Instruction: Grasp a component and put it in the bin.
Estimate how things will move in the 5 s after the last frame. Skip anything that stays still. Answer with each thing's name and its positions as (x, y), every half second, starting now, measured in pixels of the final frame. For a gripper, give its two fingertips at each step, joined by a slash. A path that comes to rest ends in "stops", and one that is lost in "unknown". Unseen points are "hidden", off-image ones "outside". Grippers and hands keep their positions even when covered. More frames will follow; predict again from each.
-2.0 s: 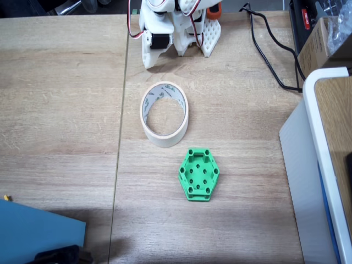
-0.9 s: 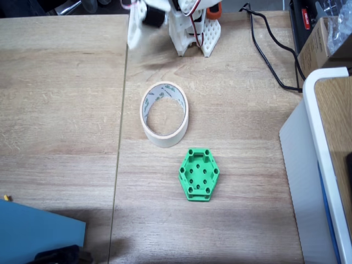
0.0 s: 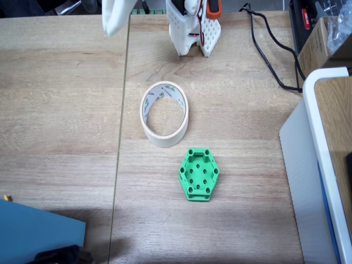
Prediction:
gripper: (107, 60)/(107, 60) (133, 101)/(141, 105) (166, 132)/(179, 135) (185, 139)/(197, 142) (185, 139)/(196, 144) (182, 149)/(194, 153) (170, 158)/(181, 164) (173, 157)/(184, 162) (173, 157)/(184, 162) (192, 155)/(204, 158) (188, 137)/(199, 141)

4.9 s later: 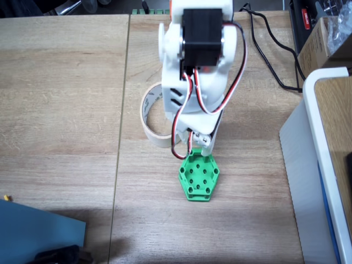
green hexagonal component: (199, 174) (199, 174) (199, 174) (199, 174) (198, 174) (197, 173) (192, 164) (183, 145) (174, 126) (169, 116) (165, 108)
gripper: (190, 137)/(202, 140) (180, 136)/(190, 141) (180, 143)/(191, 148) (180, 143)/(191, 148) (181, 142)/(191, 147) (181, 143)/(185, 145) (180, 144)/(180, 144) (178, 139)/(178, 140) (178, 117)/(178, 117) (179, 106)/(179, 106) (164, 99)/(164, 99)

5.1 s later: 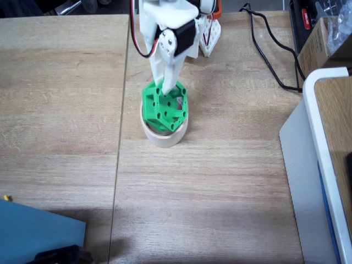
gripper: (162, 98)/(162, 98) (162, 96)/(162, 96) (164, 96)/(164, 96) (163, 96)/(167, 99) (154, 85)/(161, 90) (120, 54)/(121, 55) (115, 45)/(115, 45) (126, 52)/(126, 52) (134, 60)/(134, 60) (138, 63)/(138, 63) (140, 64)/(140, 64)

